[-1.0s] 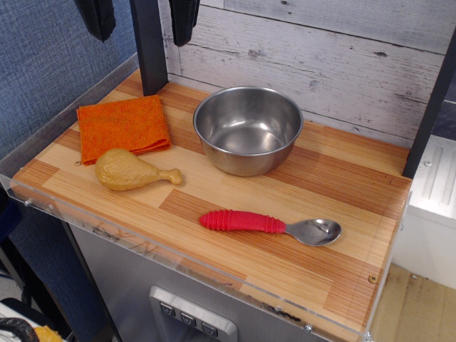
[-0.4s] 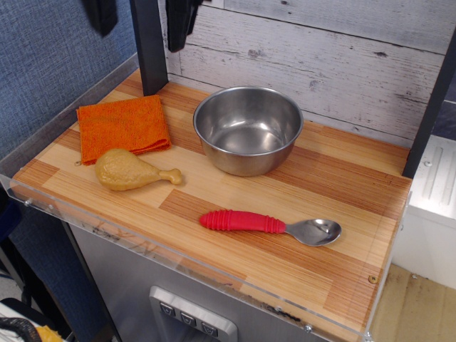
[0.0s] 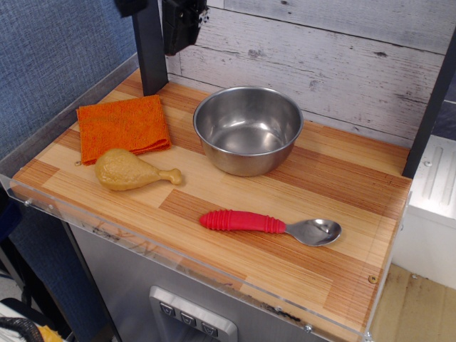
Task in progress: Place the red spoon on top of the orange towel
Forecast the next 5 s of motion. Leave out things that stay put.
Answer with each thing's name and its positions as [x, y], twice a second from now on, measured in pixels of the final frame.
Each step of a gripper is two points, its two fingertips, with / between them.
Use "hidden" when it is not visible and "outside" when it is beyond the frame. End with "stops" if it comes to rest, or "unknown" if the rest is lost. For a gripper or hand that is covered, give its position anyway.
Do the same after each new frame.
red-handled spoon: [271, 227] [271, 227] [271, 227] [271, 227] [271, 227] [271, 227] [271, 227] [271, 227] [271, 232] [286, 218] [296, 155]
black robot gripper: [171, 54]/[129, 16] [148, 98]/[157, 36] [162, 149]/[195, 100] [203, 187]/[244, 144] [215, 234]/[251, 185] [221, 256]/[255, 202] [242, 242]/[264, 195] [254, 251]/[273, 213] [259, 247]/[269, 226] [272, 232]/[282, 212] [279, 168]/[287, 150]

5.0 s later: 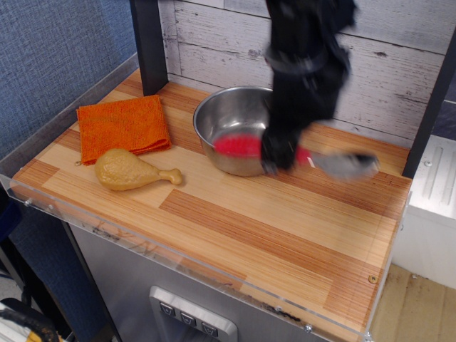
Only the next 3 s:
red-handled spoon: [296, 155] [219, 75] [134, 60] [117, 90] [131, 122] [133, 130] [134, 131]
black robot gripper: [279, 168]/[287, 150] [206, 88]/[211, 71] [126, 73]/[130, 56] [111, 101]/[114, 85] [125, 133]/[127, 118] [131, 143]/[132, 122] [133, 135]/[135, 109]

